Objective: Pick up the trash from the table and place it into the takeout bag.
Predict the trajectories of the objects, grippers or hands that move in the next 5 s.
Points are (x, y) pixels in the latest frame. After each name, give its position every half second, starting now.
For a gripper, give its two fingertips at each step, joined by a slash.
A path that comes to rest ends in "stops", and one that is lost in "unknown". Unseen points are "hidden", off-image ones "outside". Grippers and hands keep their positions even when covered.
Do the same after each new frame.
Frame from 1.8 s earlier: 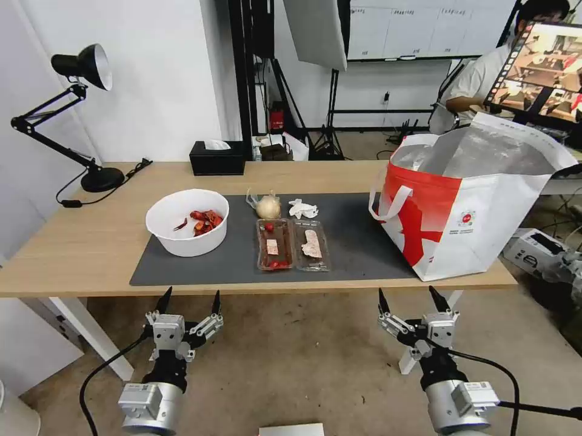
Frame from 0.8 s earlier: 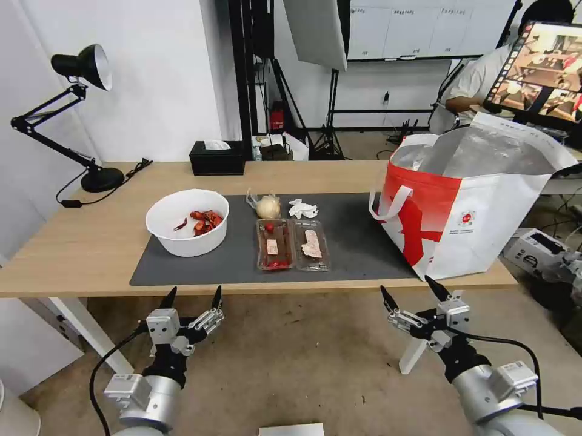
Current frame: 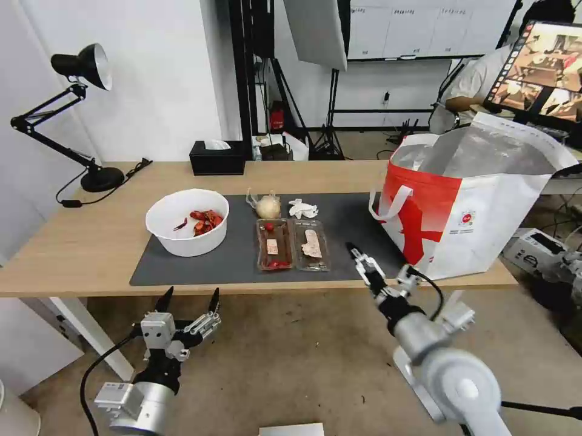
clear plastic clamshell food box: (293, 245) (293, 245) (293, 245) (293, 245) (293, 245) (292, 244) (292, 243) (291, 241) (286, 238) (279, 239) (275, 241)
robot's left gripper: (170, 290)/(218, 290) (166, 293)/(214, 292) (164, 294)/(211, 293) (162, 294)/(209, 293) (162, 295)/(209, 293) (163, 298)/(210, 296) (163, 297)/(210, 296) (163, 296)/(209, 295) (162, 297)/(209, 296) (158, 296)/(205, 295) (153, 295)/(201, 293)
robot's right gripper: (359, 270)/(346, 244) (329, 272)/(316, 243) (317, 276)/(303, 246) (310, 276)/(297, 245) (312, 276)/(299, 246) (313, 273)/(301, 242) (313, 270)/(301, 239) (315, 260)/(303, 231) (322, 242)/(303, 220) (297, 231)/(277, 210) (271, 242)/(253, 216)

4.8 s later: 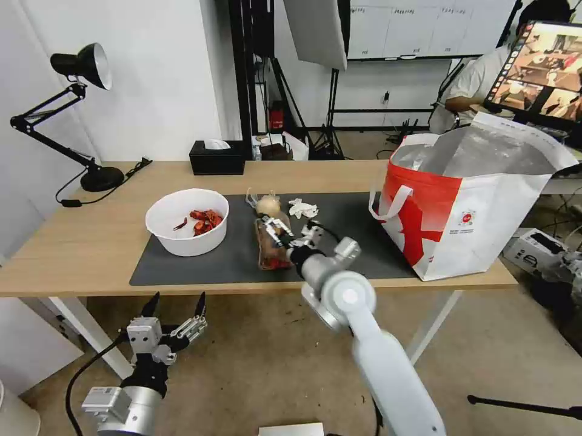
robot's left gripper: (155, 296)/(203, 294) (153, 294)/(201, 292) (154, 290)/(201, 289) (157, 290)/(203, 288) (179, 284)/(218, 282) (199, 264)/(226, 255) (218, 258)/(234, 239) (217, 257)/(234, 239) (229, 256)/(247, 238) (241, 257)/(259, 239) (250, 261)/(268, 245)
robot's right gripper: (276, 240)/(257, 215) (272, 239)/(253, 215) (279, 184)/(262, 189) (265, 208)/(263, 209) (265, 217)/(265, 217) (268, 219)/(267, 219) (261, 216)/(261, 216) (258, 217)/(258, 217) (264, 219)/(264, 219) stops

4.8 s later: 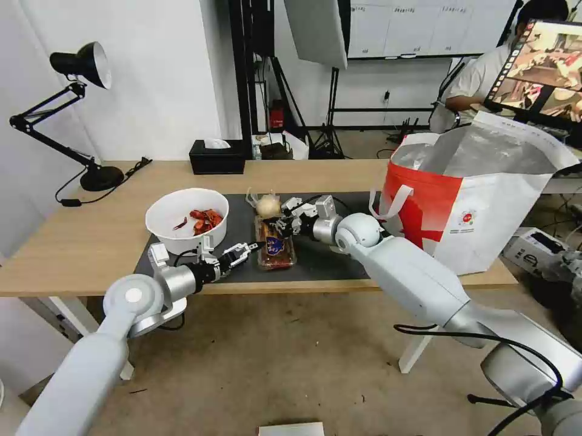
clear plastic clamshell food box: (275, 243) (275, 243) (275, 243) (275, 242) (278, 240) (274, 232) (271, 224) (271, 208) (285, 161) (298, 114) (384, 92)
robot's left gripper: (247, 260)/(265, 243) (255, 261)/(274, 244) (263, 257)/(282, 241) (267, 256)/(283, 242) (272, 253)/(277, 248) (274, 251)/(275, 251) (265, 239)/(265, 239) (257, 221)/(258, 221) (258, 178)/(258, 178) (299, 128)/(299, 128) (380, 112)/(380, 112)
robot's right gripper: (265, 221)/(265, 221) (265, 221)/(265, 221) (266, 221)/(265, 221) (267, 220)/(267, 220) (269, 221)/(269, 221) (273, 217)/(273, 217) (298, 186)/(294, 188) (359, 236)/(338, 250) (407, 274)/(370, 292) (416, 308)/(377, 323) (419, 309)/(380, 324)

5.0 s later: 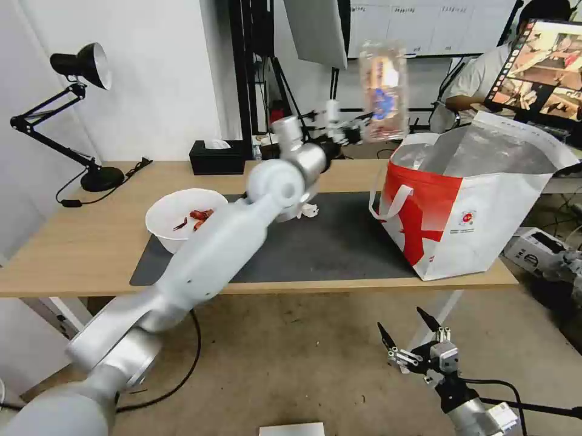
clear plastic clamshell food box: (384, 92) (446, 94) (457, 112) hidden hidden hidden hidden hidden hidden hidden hidden
robot's left gripper: (380, 112)/(380, 112) (427, 118)/(427, 118) (437, 139)/(437, 139) (429, 139)/(438, 143) (403, 113)/(437, 121) (301, 170)/(336, 183) (230, 202)/(264, 214) (179, 242)/(216, 251) (130, 287)/(175, 290) (119, 312)/(165, 312) (125, 314)/(170, 315)
robot's right gripper: (419, 309)/(380, 324) (417, 312)/(378, 327) (414, 314)/(376, 330) (407, 315)/(370, 332) (405, 313)/(367, 330) (406, 302)/(366, 318) (404, 298)/(364, 315) (419, 301)/(377, 312) (426, 301)/(385, 307) stops

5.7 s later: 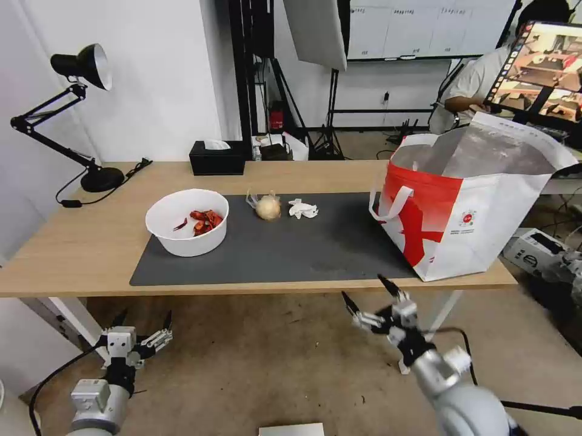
crumpled white tissue: (303, 209) (303, 209) (303, 209) (303, 209) (303, 209) (303, 209) (303, 207) (301, 192) (348, 144) (443, 115) (447, 125)
robot's left gripper: (125, 310)/(171, 311) (124, 312)/(169, 312) (124, 311)/(169, 312) (122, 313)/(168, 313) (124, 313)/(169, 313) (125, 313)/(170, 313) (125, 313)/(170, 313) (123, 310)/(169, 310) (126, 310)/(171, 310) (140, 306)/(184, 308) (145, 306)/(189, 308)
robot's right gripper: (374, 269)/(340, 286) (340, 225)/(310, 241) (320, 196)/(289, 206) (322, 190)/(292, 197) (321, 198)/(292, 204) (317, 203)/(295, 208) (309, 206)/(301, 208) (302, 189)/(301, 189) (362, 137)/(362, 137) (451, 115)/(451, 115) (463, 122)/(435, 123)

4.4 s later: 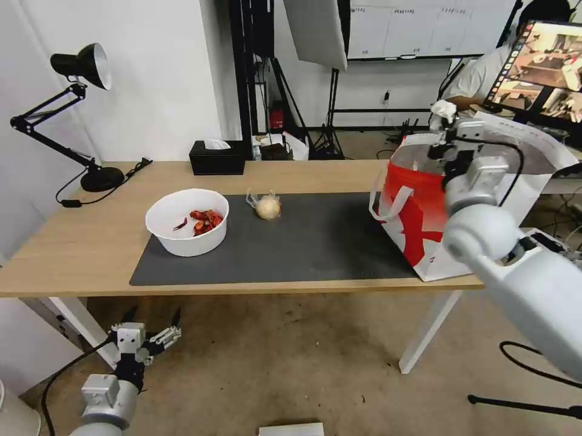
robot's left gripper: (137, 306)/(181, 309) (145, 305)/(189, 307) (146, 305)/(190, 308) (147, 301)/(191, 304) (155, 301)/(199, 305) (157, 307)/(200, 310) (157, 314)/(200, 316) (156, 315)/(200, 317) (156, 315)/(199, 317) (156, 314)/(200, 317) (150, 318)/(194, 320)
robot's right gripper: (447, 115)/(447, 115) (461, 120)/(439, 121) (472, 128)/(424, 131) (458, 127)/(410, 131) (413, 188)/(372, 200) (419, 272)/(378, 281) (403, 308)/(364, 317) (400, 308)/(361, 317) (383, 294)/(346, 305) (325, 228)/(292, 242) (296, 185)/(265, 194)

